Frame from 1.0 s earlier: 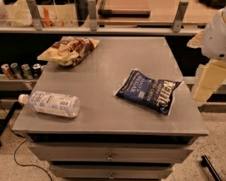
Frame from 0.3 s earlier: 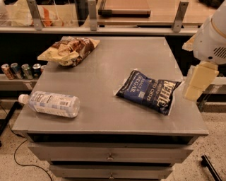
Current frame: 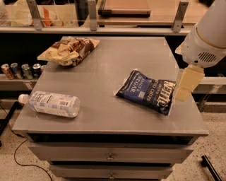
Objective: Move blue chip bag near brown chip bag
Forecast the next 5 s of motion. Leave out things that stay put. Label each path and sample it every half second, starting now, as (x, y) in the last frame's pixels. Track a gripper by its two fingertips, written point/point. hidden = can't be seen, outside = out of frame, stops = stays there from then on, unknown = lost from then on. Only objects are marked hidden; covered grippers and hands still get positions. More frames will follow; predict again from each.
blue chip bag: (149, 92) (149, 92) (149, 92) (147, 89) (154, 77) (162, 63) (166, 53) (152, 42) (123, 21) (115, 17) (111, 18)
robot gripper: (179, 101)/(176, 52) (167, 105)/(170, 61) (159, 108)/(163, 71) (158, 102)/(160, 87) (166, 87)/(167, 77) (175, 71)/(176, 62) (182, 61)/(182, 52) (166, 50)/(167, 41) (136, 28)/(138, 21) (129, 24)/(130, 17) (125, 25)/(127, 18)

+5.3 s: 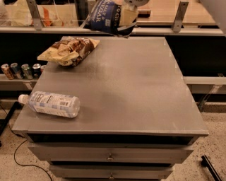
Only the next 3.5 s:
blue chip bag: (109, 18) (99, 22) (95, 30) (94, 36) (93, 39) (92, 41) (96, 46) (96, 47)
brown chip bag: (69, 51) (69, 51) (69, 51) (69, 51) (67, 51) (65, 50) stops
robot gripper: (123, 26)/(125, 19) (113, 29)/(115, 22) (107, 35)/(108, 29) (105, 41)/(106, 34) (103, 44)/(104, 37) (101, 46)/(102, 38) (100, 53)/(101, 36) (103, 51)/(105, 32)

